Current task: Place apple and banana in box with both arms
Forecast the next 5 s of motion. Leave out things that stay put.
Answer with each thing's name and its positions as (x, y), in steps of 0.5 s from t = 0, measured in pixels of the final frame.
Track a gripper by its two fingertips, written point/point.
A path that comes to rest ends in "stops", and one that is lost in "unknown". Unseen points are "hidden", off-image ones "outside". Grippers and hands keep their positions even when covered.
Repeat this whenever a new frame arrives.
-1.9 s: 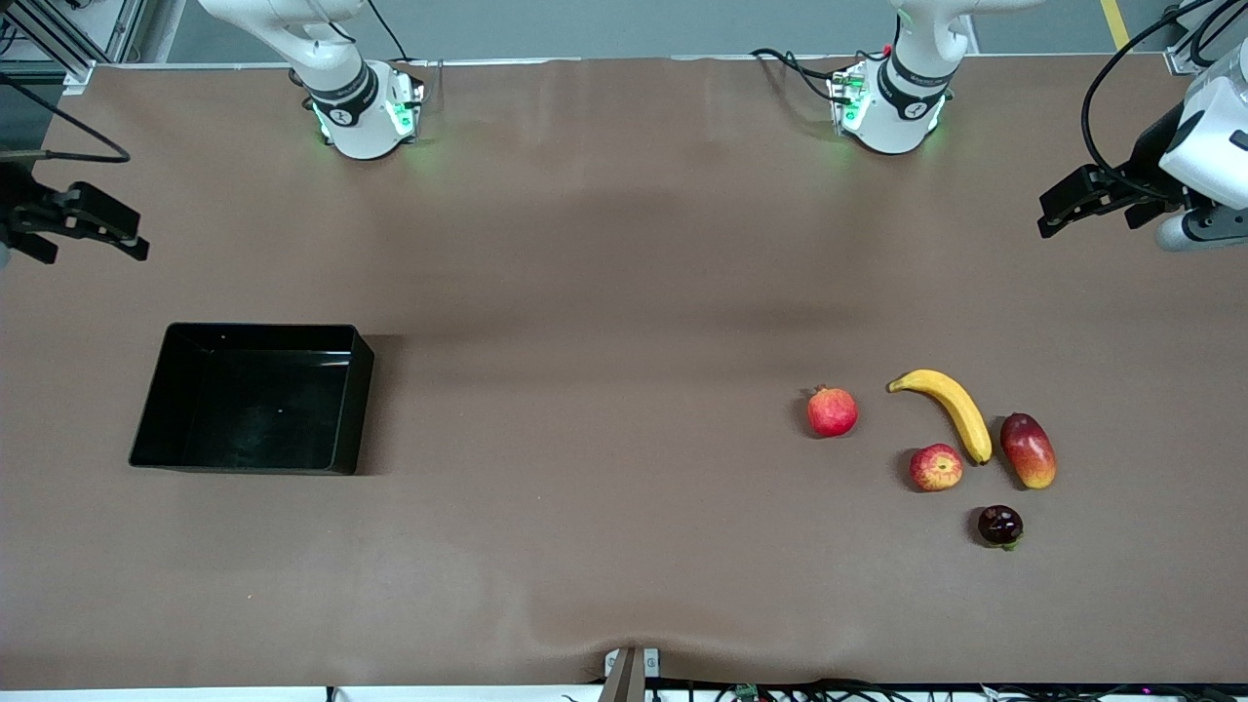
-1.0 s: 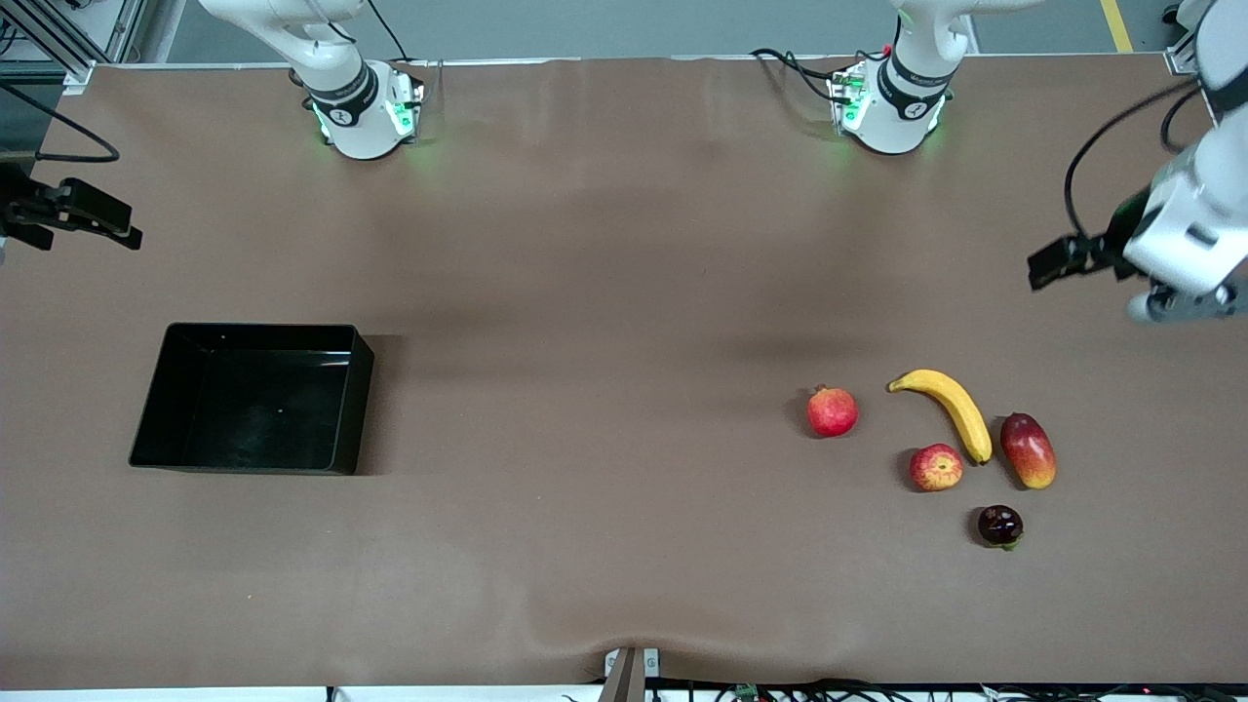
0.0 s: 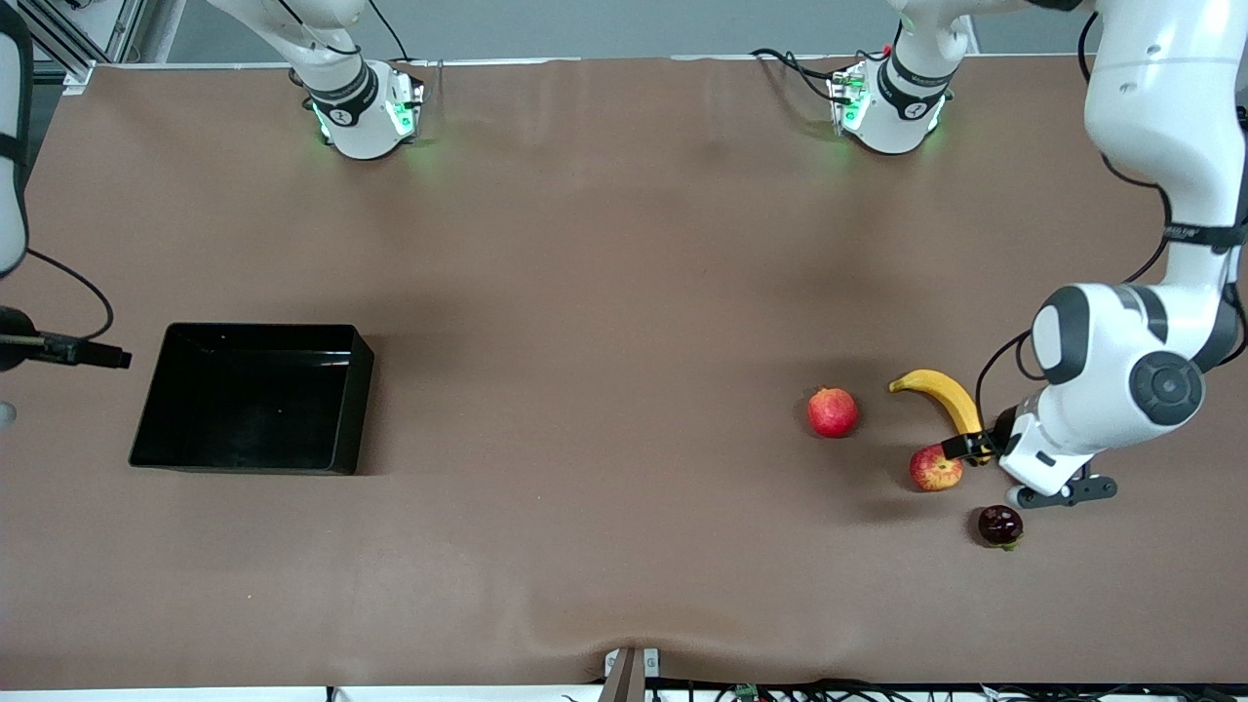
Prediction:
black box: (253, 398) (253, 398) (253, 398) (253, 397) (252, 394) (261, 391) (376, 382) (490, 374) (561, 370) (606, 368) (643, 367)
red-yellow apple: (936, 468) (936, 468) (936, 468) (939, 465) (953, 451) (964, 437) (951, 415) (937, 392) (885, 379) (810, 370) (741, 363)
robot's left gripper: (951, 455)/(1006, 446) (934, 481)/(987, 474) (915, 483)/(966, 476) (917, 482)/(955, 477) (928, 479)/(968, 474) (948, 452)/(991, 448) (950, 422)/(997, 419) (929, 402)/(976, 401) (868, 388)/(914, 384) (799, 380)/(843, 377) (718, 380)/(758, 371)
robot's right gripper: (58, 350)/(123, 360) (75, 409)/(134, 413) (102, 412)/(157, 410) (127, 410)/(179, 407) (155, 407)/(179, 406) (167, 408)/(169, 408) (219, 418)/(221, 418) (385, 405)/(386, 405) (508, 376)/(510, 375) (551, 371)/(555, 371) (521, 388)/(563, 391)

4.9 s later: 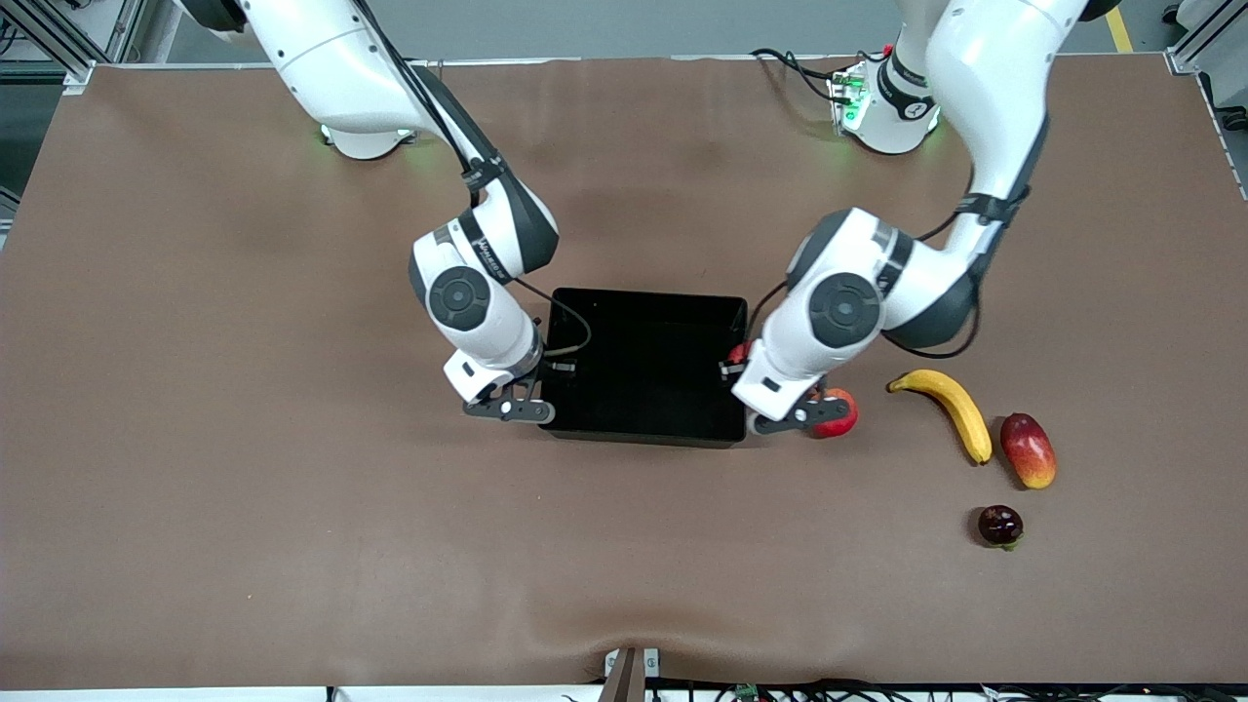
red-yellow apple: (749, 363) (702, 364) hidden hidden hidden (681, 369) stops
robot's left gripper: (731, 380)/(771, 372) (669, 378)/(706, 367) (667, 383)/(703, 372) (664, 384)/(700, 375) (658, 386)/(705, 373) (664, 399)/(716, 381) (801, 430)/(855, 404) (916, 436)/(962, 405) (925, 424)/(968, 396) (925, 413)/(966, 387) (936, 408)/(954, 398)
robot's right gripper: (530, 383)/(565, 385) (422, 403)/(478, 405) (271, 400)/(328, 396) (206, 351)/(273, 343) (153, 280)/(224, 272) (103, 275)/(182, 265) (81, 277)/(164, 265) (55, 271)/(138, 264) (69, 253)/(150, 246) stops

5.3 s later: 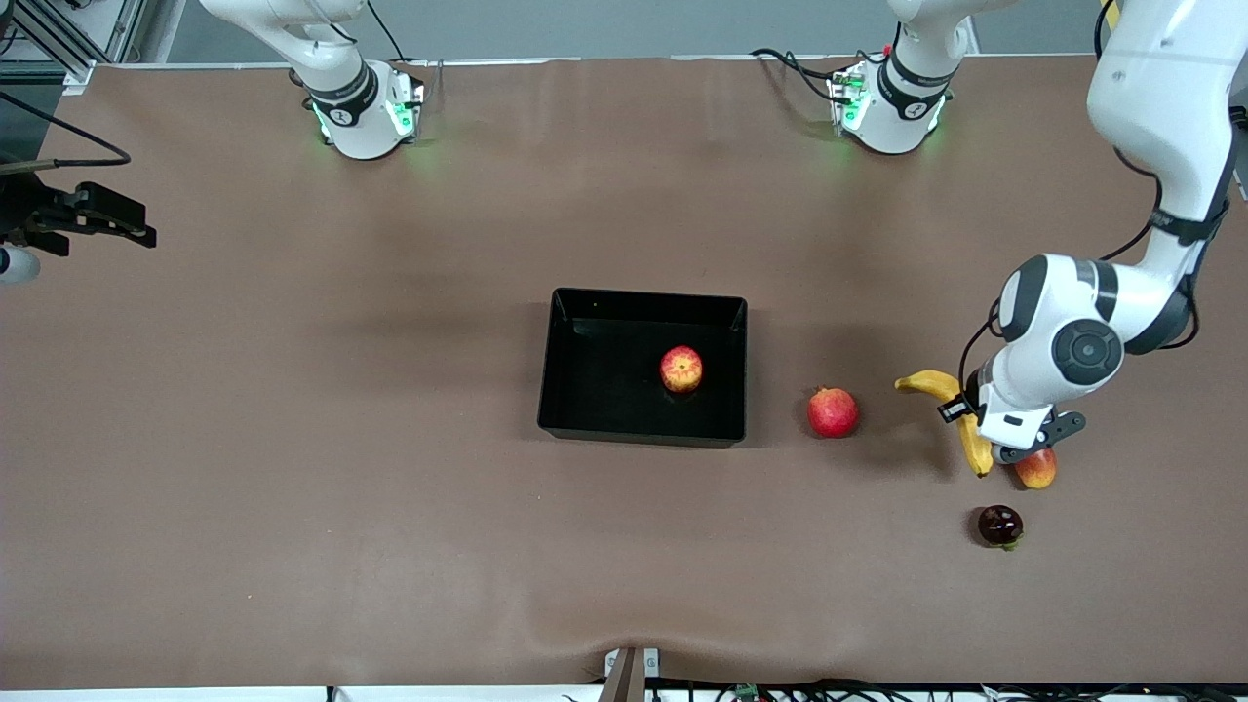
yellow banana: (955, 413) (878, 392) (776, 377) (673, 362) (621, 355) (607, 360) stops
robot's left gripper: (948, 410)/(967, 400) (878, 391)/(901, 384) (737, 360)/(761, 359) (650, 346)/(673, 346) (620, 345)/(642, 346) (606, 353)/(627, 355) (601, 355)/(621, 357) (585, 365)/(637, 369) (688, 399)/(753, 396) (881, 400)/(954, 384) (1004, 341)/(1088, 329)
robot's right gripper: (70, 247)/(151, 239) (72, 244)/(152, 236) (73, 245)/(153, 237) (67, 256)/(148, 248) (50, 278)/(133, 272) (55, 279)/(139, 271) (55, 275)/(138, 267) (52, 277)/(135, 270) (54, 259)/(136, 253) (57, 255)/(138, 248) (35, 252)/(117, 247)

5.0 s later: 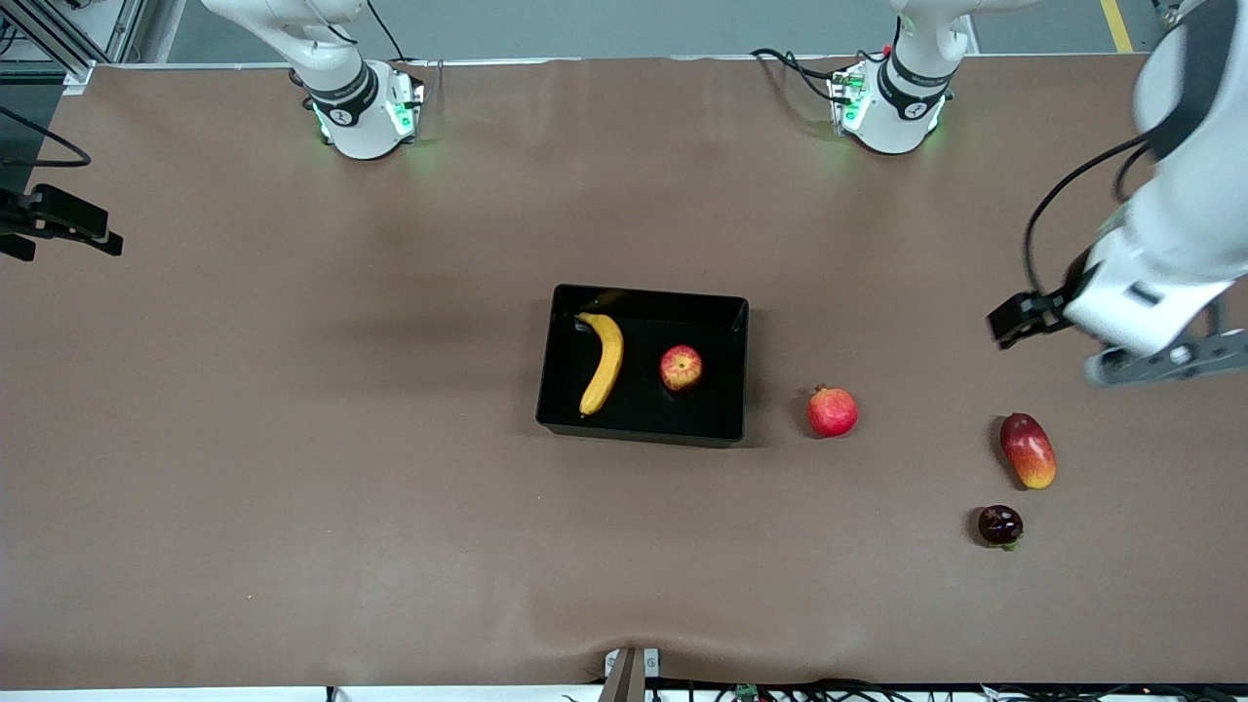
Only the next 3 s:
robot's left gripper: (1001, 343)/(1085, 330) (1078, 288)/(1161, 278) (1069, 244)/(1153, 233) (1069, 214)/(1153, 204) (1069, 215)/(1152, 204) (1069, 220)/(1152, 209) (1066, 225)/(1148, 214)

